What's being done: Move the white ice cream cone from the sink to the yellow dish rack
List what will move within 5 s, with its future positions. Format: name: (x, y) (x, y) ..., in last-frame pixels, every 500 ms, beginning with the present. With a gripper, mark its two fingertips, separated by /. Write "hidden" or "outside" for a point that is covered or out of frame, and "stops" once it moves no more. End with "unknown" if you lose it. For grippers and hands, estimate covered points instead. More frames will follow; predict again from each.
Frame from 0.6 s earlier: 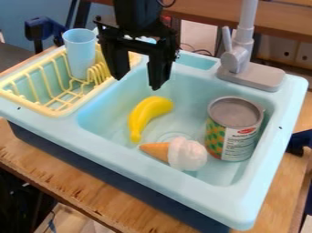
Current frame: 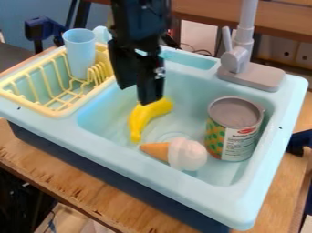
white ice cream cone: (177, 153) (177, 153) (177, 153) (180, 153) (186, 153) (186, 145) (166, 108) (134, 57) (104, 57) (80, 67) (79, 78)
black robot gripper: (126, 87)/(148, 103) (145, 99)/(157, 120) (165, 112)/(166, 136) (166, 130)/(166, 150) (168, 145)/(169, 160) (167, 150)/(168, 162) (150, 118)/(153, 128) (120, 69)/(125, 77) (91, 68)/(97, 75) (66, 76)/(74, 83) (66, 86)/(74, 93)

